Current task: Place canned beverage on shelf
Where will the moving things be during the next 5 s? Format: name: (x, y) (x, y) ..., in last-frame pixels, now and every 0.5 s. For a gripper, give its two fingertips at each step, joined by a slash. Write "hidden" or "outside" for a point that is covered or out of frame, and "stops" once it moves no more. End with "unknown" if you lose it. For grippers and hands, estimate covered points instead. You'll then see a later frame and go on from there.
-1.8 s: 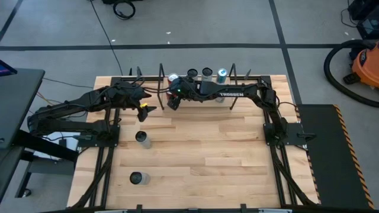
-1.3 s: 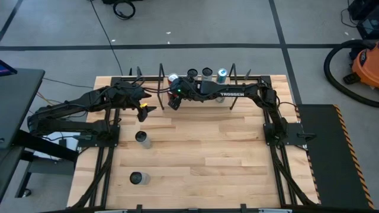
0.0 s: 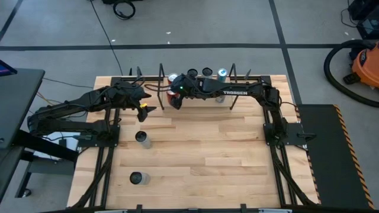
robot's left gripper: (152, 96)/(157, 107) (152, 96)/(156, 107) (150, 97)/(155, 108) (145, 101)/(150, 110) (131, 108)/(138, 116) (132, 120)/(138, 130) (129, 129)/(135, 138) (128, 132)/(134, 142) (129, 139)/(137, 149) (133, 143)/(142, 151) (134, 145)/(144, 154)
robot's right gripper: (171, 96)/(178, 85) (177, 91)/(182, 78) (187, 84)/(192, 69) (191, 87)/(195, 72) (193, 86)/(198, 71) (195, 88)/(200, 73) (195, 91)/(199, 76) (195, 91)/(199, 76) (195, 92)/(198, 77) stops

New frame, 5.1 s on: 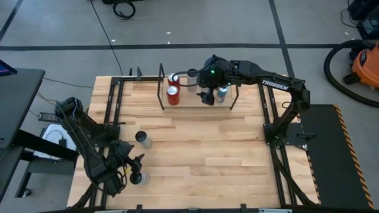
silver can with black top: (140, 178) (140, 178) (140, 178) (140, 178) (139, 179) (139, 179) (140, 179) (142, 177) (146, 175) (149, 173) (156, 159)
robot's left gripper: (134, 146)/(144, 154) (139, 150)/(147, 159) (137, 165)/(142, 179) (132, 173)/(137, 187) (129, 172)/(135, 185) (131, 176)/(137, 189) (136, 174)/(144, 185) (141, 172)/(149, 183) (143, 172)/(150, 180) (149, 168)/(156, 176) (157, 157)/(164, 166)
robot's right gripper: (197, 95)/(199, 80) (198, 96)/(201, 81) (198, 97)/(201, 82) (198, 99)/(200, 85) (197, 100)/(199, 86) (197, 101)/(199, 87) (197, 101)/(199, 87) (197, 101)/(199, 87) (197, 101)/(199, 87) (197, 101)/(199, 87) (198, 116)/(196, 103)

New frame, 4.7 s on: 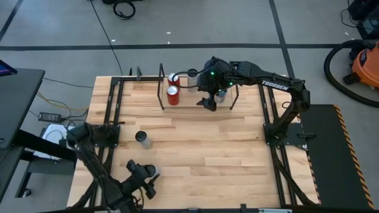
silver can with black top: (152, 171) (159, 151) (169, 138) (176, 125) (181, 120) (183, 119) (184, 119) (191, 109) (201, 94) (208, 86) (207, 90)
robot's left gripper: (152, 165)/(159, 174) (160, 148)/(167, 158) (170, 133)/(175, 144) (179, 122)/(182, 133) (183, 115)/(185, 127) (187, 113)/(189, 125) (187, 113)/(189, 125) (188, 109)/(190, 123) (177, 99)/(179, 114) (168, 96)/(169, 111) (167, 97)/(168, 112)
robot's right gripper: (197, 105)/(198, 91) (201, 128)/(195, 115) (196, 133)/(189, 117) (187, 128)/(182, 111) (186, 123)/(182, 106) (185, 125)/(181, 108) (183, 124)/(179, 111) (183, 122)/(180, 108) (194, 100)/(195, 85) (205, 87)/(208, 75) (203, 92)/(206, 82)

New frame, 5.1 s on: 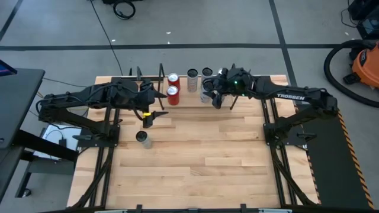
robot's left gripper: (167, 97)/(168, 112) (167, 97)/(168, 112) (167, 97)/(168, 112) (167, 97)/(168, 112) (167, 97)/(168, 112) (167, 97)/(168, 112) (167, 97)/(168, 112) (166, 98)/(167, 113) (155, 108)/(158, 121) (146, 117)/(153, 129) (143, 127)/(151, 139)
robot's right gripper: (203, 92)/(207, 82) (206, 91)/(210, 82) (203, 92)/(207, 83) (204, 92)/(208, 83) (204, 93)/(208, 83) (203, 92)/(207, 81) (204, 86)/(208, 75) (206, 86)/(210, 75) (209, 90)/(212, 77) (210, 95)/(211, 82) (210, 98)/(211, 85)

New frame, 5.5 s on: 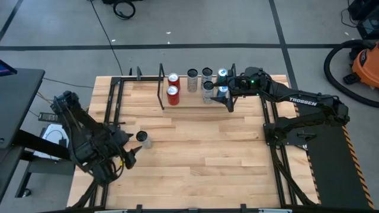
robot's left gripper: (134, 134)/(142, 146) (142, 129)/(149, 143) (142, 110)/(142, 127) (120, 94)/(118, 110) (125, 103)/(125, 118) (131, 114)/(129, 127) (137, 120)/(136, 133) (135, 123)/(136, 133) (137, 128)/(139, 139) (137, 134)/(139, 144) (143, 136)/(146, 146)

